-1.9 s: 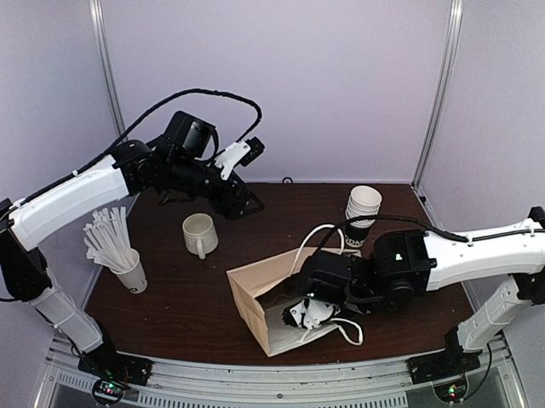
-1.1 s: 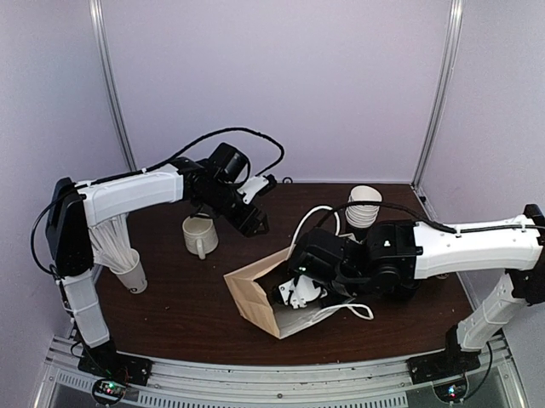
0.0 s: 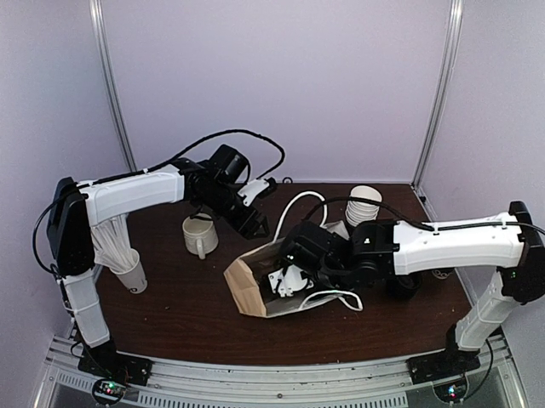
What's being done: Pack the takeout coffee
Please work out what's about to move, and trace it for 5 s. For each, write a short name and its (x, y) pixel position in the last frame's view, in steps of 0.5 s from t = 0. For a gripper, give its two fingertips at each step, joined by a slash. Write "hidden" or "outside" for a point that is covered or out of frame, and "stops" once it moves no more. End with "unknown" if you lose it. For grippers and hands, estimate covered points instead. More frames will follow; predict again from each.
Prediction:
brown paper bag: (284, 272) (276, 260) (278, 270) (279, 273) (278, 271) (278, 271) (288, 275) (292, 269) (293, 268) (295, 267) (291, 262)
black lidded coffee cup: (269, 280) hidden hidden hidden hidden hidden hidden (308, 274) hidden hidden hidden
robot's left gripper: (252, 222)/(267, 235) (221, 198)/(238, 210) (200, 188)/(218, 201) (201, 188)/(219, 201) (204, 187)/(221, 200) (209, 185)/(224, 198) (209, 181)/(224, 194) (231, 188)/(243, 202) (265, 196)/(274, 203) (279, 194)/(279, 194) (276, 190)/(276, 190)
robot's right gripper: (309, 280)/(301, 251) (302, 271)/(295, 243) (303, 274)/(296, 248) (310, 282)/(302, 257) (307, 280)/(300, 255) (306, 277)/(299, 254) (312, 285)/(302, 253) (313, 284)/(304, 251) (312, 284)/(305, 255) (308, 281)/(298, 250) (314, 251)/(304, 211)

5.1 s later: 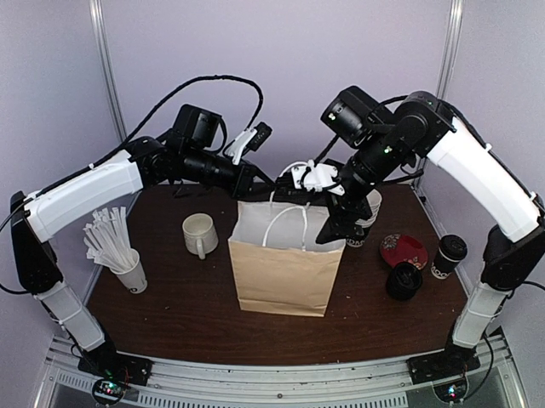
black lidded coffee cup: (449, 257) (449, 257) (449, 257) (449, 257) (449, 257) (449, 257) (450, 257) (432, 260) (398, 270) (345, 291) (291, 311)
robot's left gripper: (273, 187)/(274, 188) (268, 166)/(283, 177) (276, 170)/(292, 185) (216, 148)/(239, 172) (216, 187)/(236, 211) (218, 185)/(237, 208) (218, 185)/(237, 209) (214, 171)/(234, 196) (192, 158)/(217, 180) (178, 156)/(205, 176) (162, 155)/(188, 175)
robot's right gripper: (320, 241)/(310, 200) (341, 214)/(335, 174) (410, 195)/(424, 175) (445, 232)/(464, 217) (447, 246)/(463, 231) (447, 249)/(463, 236) (448, 250)/(461, 240) (456, 229)/(470, 216) (424, 278)/(422, 253) (357, 321)/(337, 293) (274, 329)/(258, 302)

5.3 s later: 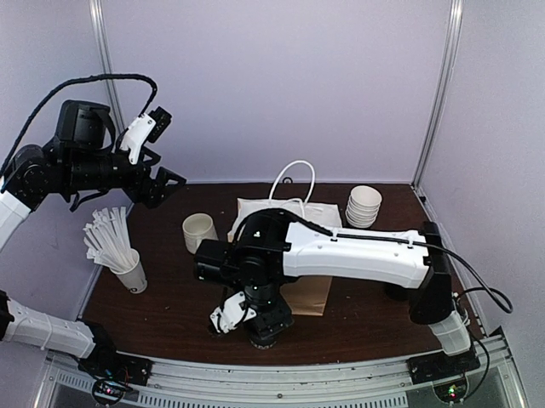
brown paper bag: (284, 257) (284, 257) (284, 257) (284, 257) (284, 257) (284, 257) (284, 257) (284, 257) (284, 257) (284, 257) (295, 241)
black lidded coffee cup: (263, 322) (263, 322) (263, 322) (263, 322) (263, 322) (265, 322) (266, 322) (267, 322) (269, 324) (253, 313) (223, 282)
robot's left gripper: (159, 159)/(184, 182) (170, 179)/(189, 204) (218, 238)/(218, 286) (253, 281)/(250, 321) (254, 286)/(253, 323) (257, 289)/(257, 325) (263, 297)/(260, 332) (266, 299)/(264, 330) (268, 301)/(266, 330) (253, 291)/(252, 324) (198, 255)/(203, 291)
robot's right gripper: (273, 330)/(256, 302) (282, 324)/(256, 283) (378, 259)/(356, 210) (377, 250)/(388, 223) (371, 237)/(383, 212) (371, 238)/(382, 212) (370, 238)/(381, 212) (370, 239)/(381, 213) (366, 227)/(376, 202) (327, 192)/(332, 174) (300, 177)/(300, 177)

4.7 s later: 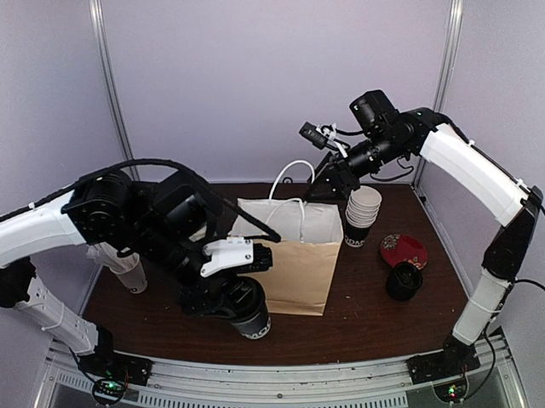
brown paper bag: (284, 257) (301, 234) (300, 263) (320, 291) (346, 314) (343, 312) (340, 310) (338, 311) (336, 310) stops
black lidded coffee cup: (244, 308) (213, 270) (214, 241) hidden hidden (339, 331) hidden hidden hidden hidden hidden
black lidded coffee cup: hidden (325, 241) (329, 269) (343, 287) (359, 300) (357, 302) (355, 303) (356, 309) (355, 310) (355, 314) (355, 319)
cardboard cup carrier: hidden (301, 245) (307, 260) hidden hidden hidden hidden hidden hidden hidden hidden
robot's left gripper: (233, 279)/(234, 314) (189, 243)/(196, 279) (186, 209)/(195, 246) (245, 232)/(243, 282) (291, 267)/(280, 324) (329, 310)/(310, 366) (328, 296)/(309, 340) (322, 299)/(303, 337) (322, 295)/(305, 330) (324, 304)/(305, 334) (322, 291)/(306, 322)
robot's right gripper: (306, 196)/(311, 183) (304, 170)/(304, 170) (306, 224)/(306, 224) (344, 261)/(344, 261) (355, 286)/(355, 286) (355, 290)/(355, 290) (359, 289)/(359, 289) (358, 286)/(358, 286) (356, 287)/(356, 287) (351, 284)/(351, 284) (352, 280)/(352, 280)

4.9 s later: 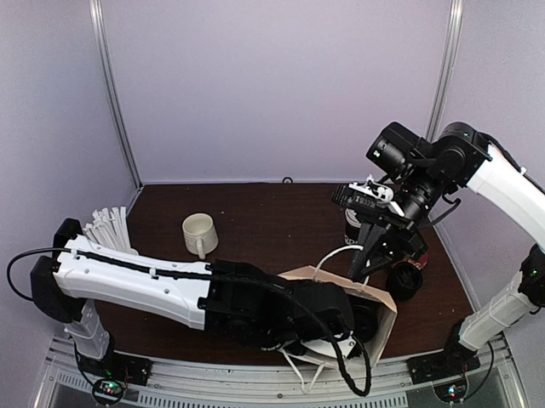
brown paper bag: (333, 314) (335, 309) (331, 309) (326, 308) (325, 308) (321, 306) (317, 301) (316, 297) (316, 292) (317, 288) (324, 283)
black lidded coffee cup: (355, 318) (354, 321) (352, 323) (349, 325) (349, 325) (347, 321) (344, 316) (341, 315) (342, 314) (344, 311) (347, 308)
robot's left gripper: (324, 297)/(307, 327) (321, 281)/(308, 312) (322, 283)/(310, 314) (319, 276)/(309, 308) (318, 275)/(310, 307) (311, 273)/(304, 305) (307, 266)/(302, 298) (307, 262)/(303, 293) (310, 266)/(306, 298) (313, 268)/(309, 299) (316, 263)/(313, 294)
robot's right gripper: (351, 279)/(351, 279) (354, 284)/(354, 284) (368, 290)/(347, 274) (400, 300)/(379, 272) (395, 327)/(382, 297) (385, 305)/(382, 276) (385, 308)/(382, 281) (383, 310)/(380, 284) stops

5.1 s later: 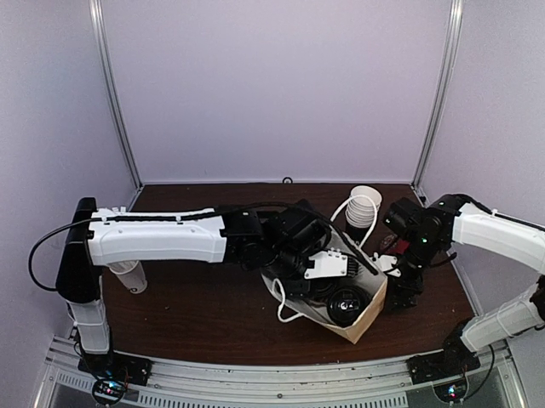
brown paper bag: (325, 282) (332, 288) (339, 288) (343, 288) (334, 291) (321, 293) (320, 290) (315, 295) (310, 300) (320, 334) (321, 339)
black lidded coffee cup: (313, 285) (317, 294) (320, 293) (324, 293) (314, 293) (303, 290) (301, 289) (296, 291) (290, 294) (285, 313) (284, 317)
black lidded coffee cup: (347, 308) (344, 316) (346, 316) (347, 316) (340, 319) (332, 320) (332, 320) (334, 318) (335, 316) (338, 323) (339, 326)
cardboard cup carrier: (328, 301) hidden hidden hidden hidden hidden hidden hidden (312, 305) (310, 314) hidden
robot's left gripper: (317, 264)/(314, 294) (317, 272)/(316, 302) (322, 272)/(322, 300) (327, 273)/(328, 301) (323, 267)/(326, 304) (319, 245)/(325, 286) (314, 203)/(328, 248) (270, 154)/(299, 197) (224, 133)/(261, 169) (218, 132)/(255, 165) (219, 137)/(254, 170)
robot's right gripper: (386, 313)/(381, 287) (389, 314)/(384, 288) (392, 313)/(388, 287) (395, 314)/(392, 287) (400, 300)/(395, 269) (395, 294)/(389, 264) (371, 246)/(362, 225) (340, 201)/(340, 201) (324, 246)/(324, 246) (325, 302)/(325, 302) (321, 303)/(321, 303)

